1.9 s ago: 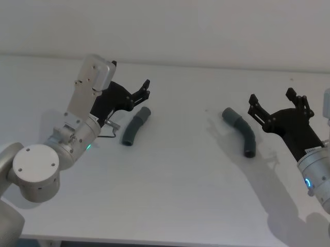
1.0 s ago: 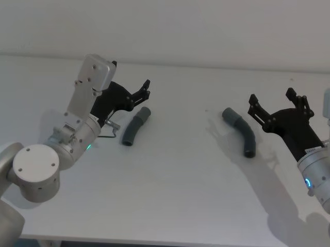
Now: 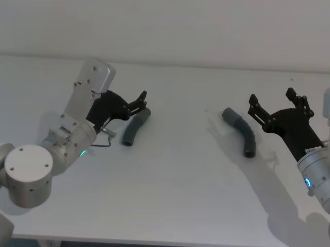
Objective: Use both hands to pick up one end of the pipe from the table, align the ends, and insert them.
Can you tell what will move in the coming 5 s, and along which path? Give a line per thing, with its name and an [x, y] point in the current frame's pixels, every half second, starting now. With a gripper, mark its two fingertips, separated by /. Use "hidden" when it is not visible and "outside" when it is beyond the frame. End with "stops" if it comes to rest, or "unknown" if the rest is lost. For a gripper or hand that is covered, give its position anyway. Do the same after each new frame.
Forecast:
robot's left gripper: [113, 75]/[144, 94] [107, 92]/[137, 112] [109, 99]/[138, 118] [112, 106]/[140, 124] [116, 109]/[143, 127] [120, 109]/[146, 128] [124, 111]/[149, 129] [128, 113]/[151, 129] [133, 116]/[147, 126] [134, 117]/[146, 125] [135, 118]/[144, 125]
robot's right gripper: [252, 96]/[288, 89] [252, 96]/[288, 89] [252, 96]/[288, 89] [252, 96]/[288, 89] [252, 96]/[288, 89] [252, 96]/[288, 89] [252, 96]/[288, 89] [252, 96]/[288, 89] [252, 96]/[288, 89] [252, 96]/[288, 89] [247, 104]/[282, 95]

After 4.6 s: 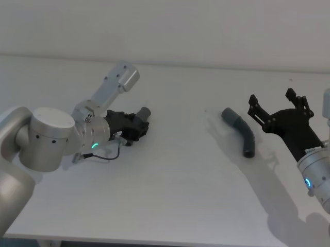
gray hose with white connector: [138, 122] [138, 122] [138, 122] [138, 122] [138, 122] [138, 122] [138, 122] [138, 122] [138, 122] [141, 111] [145, 100]
gray hose with wide socket: [243, 130] [243, 130] [243, 130] [243, 130] [243, 130] [243, 130] [243, 130] [240, 130] [239, 129] [237, 119] [234, 109]
robot's left gripper: [134, 118]/[146, 125] [135, 118]/[144, 125] [135, 118]/[144, 125] [135, 118]/[144, 125] [135, 118]/[144, 125] [135, 118]/[144, 125] [135, 118]/[144, 125] [135, 118]/[144, 125] [135, 118]/[144, 125] [136, 113]/[145, 120] [142, 91]/[152, 98]
robot's right gripper: [252, 96]/[288, 89] [246, 106]/[280, 97] [237, 116]/[269, 108] [230, 124]/[261, 116] [227, 129]/[256, 120] [225, 131]/[254, 123] [226, 132]/[251, 124] [232, 130]/[245, 126] [237, 129]/[242, 128] [234, 123]/[239, 122] [233, 104]/[238, 101]

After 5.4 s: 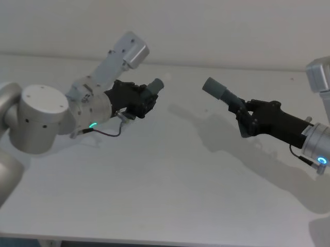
gray hose with white connector: [146, 94] [139, 102] [142, 103] [145, 114] [147, 122] [147, 126] [146, 129] [147, 130] [148, 131] [143, 134] [141, 135]
gray hose with wide socket: [232, 103] [230, 113] [226, 126] [225, 127] [224, 127] [223, 128] [222, 130] [222, 132] stops
robot's left gripper: [146, 89]/[155, 97] [141, 96]/[148, 105] [145, 98]/[150, 109] [148, 109]/[151, 121] [150, 118]/[152, 131] [152, 123]/[153, 135] [150, 125]/[151, 138] [152, 125]/[153, 138] [152, 127]/[153, 140] [146, 131]/[147, 143] [144, 131]/[145, 144]
robot's right gripper: [230, 104]/[234, 101] [229, 115]/[232, 111] [227, 130]/[229, 123] [225, 131]/[226, 124] [224, 130]/[225, 124] [223, 132]/[224, 125] [222, 134]/[223, 127] [222, 134]/[223, 128] [222, 137]/[223, 130] stops

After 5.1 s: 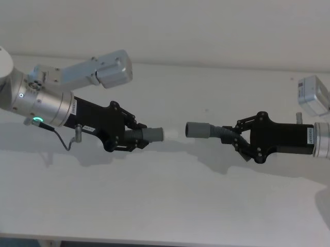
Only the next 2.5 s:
gray hose with white connector: [141, 135] [143, 134] [144, 133] [147, 131] [150, 132] [155, 134]
robot's left gripper: [145, 131]/[146, 143] [147, 130]/[148, 142] [147, 129]/[148, 141] [150, 128]/[151, 141] [154, 128]/[155, 140] [158, 131]/[158, 143]

